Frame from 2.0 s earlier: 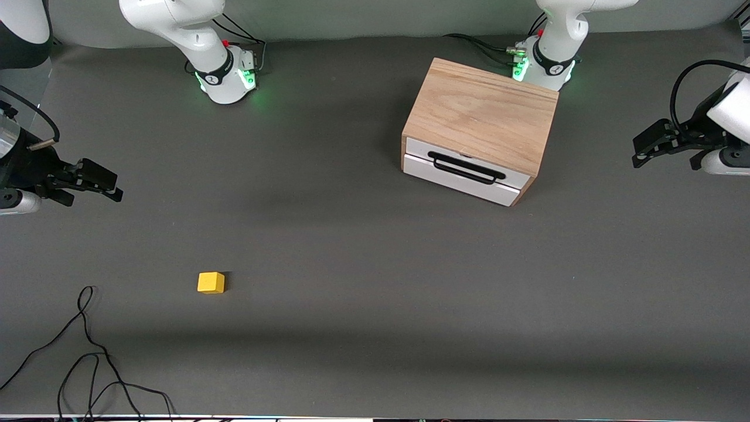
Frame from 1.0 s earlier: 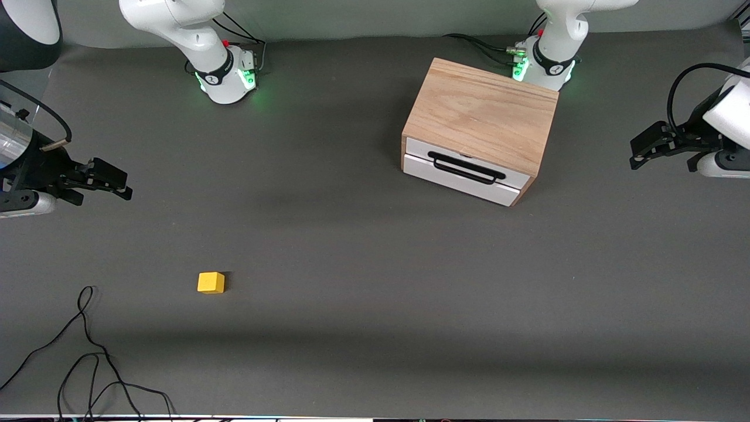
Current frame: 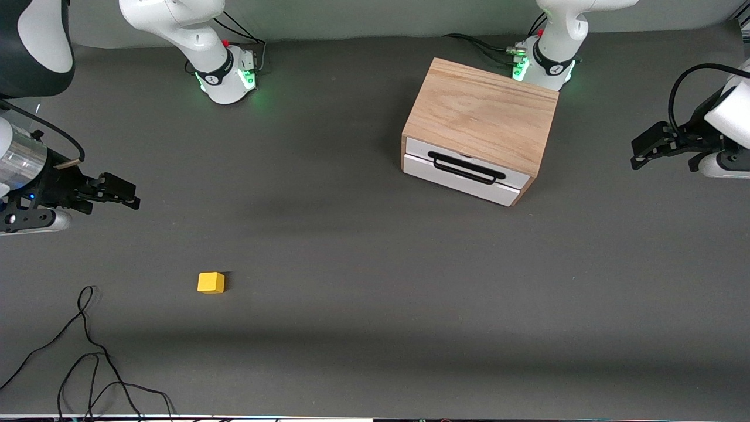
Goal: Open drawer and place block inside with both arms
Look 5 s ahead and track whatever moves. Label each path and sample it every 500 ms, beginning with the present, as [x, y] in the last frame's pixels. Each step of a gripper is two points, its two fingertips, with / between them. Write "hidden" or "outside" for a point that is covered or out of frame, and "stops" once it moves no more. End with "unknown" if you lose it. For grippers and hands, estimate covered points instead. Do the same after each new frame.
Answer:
yellow block: [211, 282] [211, 282] [211, 282] [211, 282] [211, 282] [211, 282] [211, 282] [211, 282] [204, 282] [178, 275] [141, 253]
robot's left gripper: [636, 165]/[690, 166] [636, 165]/[690, 166] [635, 165]/[689, 166] [630, 164]/[684, 166] [630, 164]/[684, 166] [603, 169]/[654, 172] [534, 185]/[575, 169] [501, 208]/[525, 175] [480, 207]/[496, 174] [465, 204]/[478, 173] [460, 203]/[473, 172]
robot's right gripper: [93, 209]/[137, 205] [97, 215]/[140, 212] [107, 234]/[149, 231] [121, 256]/[162, 254] [140, 275]/[179, 273] [167, 288]/[202, 287] [187, 289]/[218, 288] [192, 285]/[223, 285] [194, 289]/[212, 289] [164, 284]/[185, 283] [127, 261]/[151, 260]

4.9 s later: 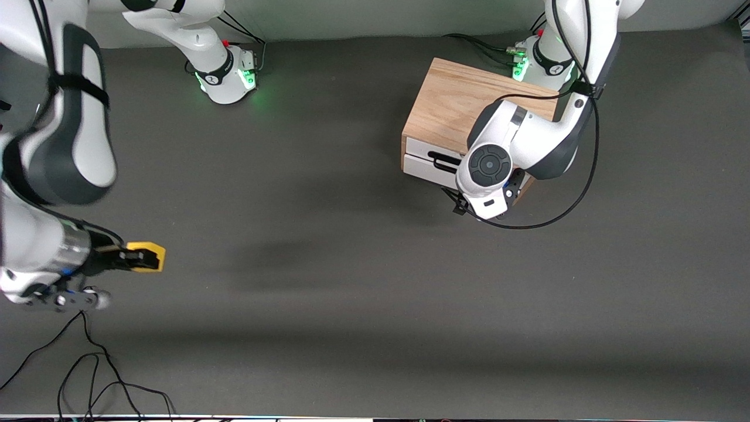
yellow block: [145, 257] [111, 227] [89, 200] [122, 182] [180, 181] [218, 216] [239, 253] [236, 278] [222, 296] [192, 301] [208, 286]
white drawer with black handle: [465, 165] [465, 165] [464, 167] [464, 169] [463, 171] [463, 172] [463, 173] [463, 173] [462, 176] [459, 183] [459, 184]
robot's left gripper: [461, 203]/[474, 172] [460, 205]/[472, 175] [458, 210]/[470, 180] [456, 215]/[468, 185] [454, 218]/[467, 189] [455, 219]/[467, 189] [462, 219]/[475, 187] [460, 218]/[473, 187] [457, 222]/[470, 192] [452, 237]/[466, 206] [451, 243]/[467, 212]
robot's right gripper: [133, 265]/[156, 265] [95, 236]/[121, 233] [67, 208]/[94, 205] [104, 192]/[131, 189] [169, 187]/[195, 187] [208, 227]/[232, 229] [229, 260]/[252, 262] [223, 285]/[245, 286] [218, 304]/[239, 302] [181, 310]/[202, 306] [192, 296]/[213, 293]

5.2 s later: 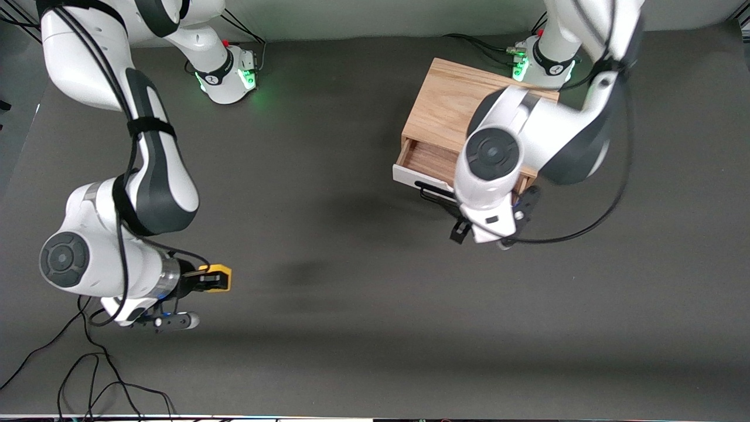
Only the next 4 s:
yellow block: [216, 279] [307, 232] [398, 184] hidden [436, 168] stops
robot's left gripper: [463, 232]/[482, 199] [554, 196]/[595, 172] [606, 178]/[658, 174] [611, 174]/[661, 173] [629, 173]/[681, 174] stops
robot's right gripper: [205, 286]/[226, 284] [284, 252]/[304, 257] [386, 189]/[407, 197] [424, 161]/[445, 166] [421, 166]/[441, 172] [419, 161]/[448, 170] [395, 164]/[433, 174] [203, 210]/[244, 220] [77, 201]/[116, 207]

